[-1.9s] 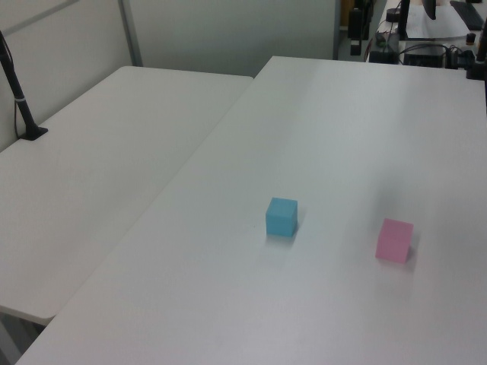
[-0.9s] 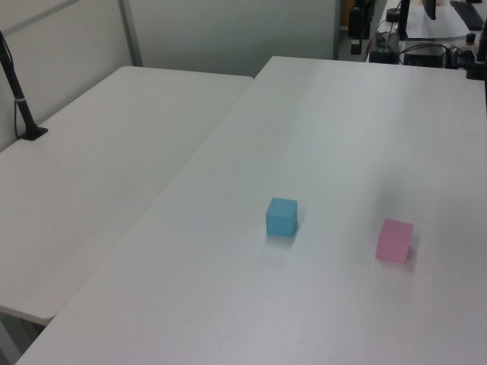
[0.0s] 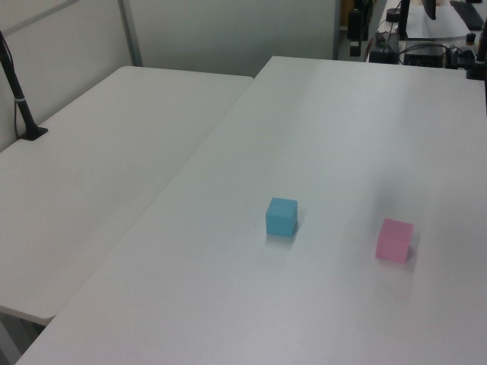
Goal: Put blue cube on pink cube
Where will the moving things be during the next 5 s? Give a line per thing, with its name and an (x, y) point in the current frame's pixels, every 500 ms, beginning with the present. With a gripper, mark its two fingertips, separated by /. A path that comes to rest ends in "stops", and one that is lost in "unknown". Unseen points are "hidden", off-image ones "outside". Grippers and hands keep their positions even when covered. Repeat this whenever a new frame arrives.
blue cube: (282, 217) (282, 217) (282, 217) (282, 217) (282, 217) (282, 217) (282, 216) (279, 183) (293, 129) (298, 120) (338, 117)
gripper: (363, 43)/(356, 57) (353, 65)/(347, 82) (326, 97)/(318, 116) (298, 154)/(288, 174) (294, 190)/(284, 213) (292, 201)/(283, 224) (288, 210)/(281, 226) (284, 182)/(277, 196) (301, 121)/(293, 134) (303, 116)/(295, 129) (336, 110)/(329, 123)

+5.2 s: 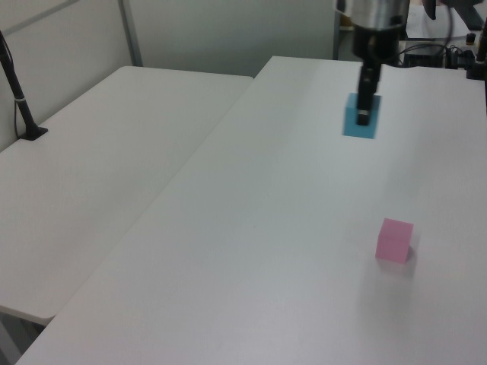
blue cube: (362, 116) (422, 129) (418, 172) (406, 203) (401, 214) (399, 217) (399, 218) (399, 223) stops
gripper: (366, 110)/(361, 124) (426, 122)/(425, 137) (423, 169)/(419, 185) (410, 199)/(405, 215) (405, 208)/(402, 225) (404, 211)/(401, 227) (404, 209)/(400, 228) (402, 200)/(396, 225) (401, 161)/(394, 184) (409, 78)/(405, 96) (394, 46)/(391, 61)

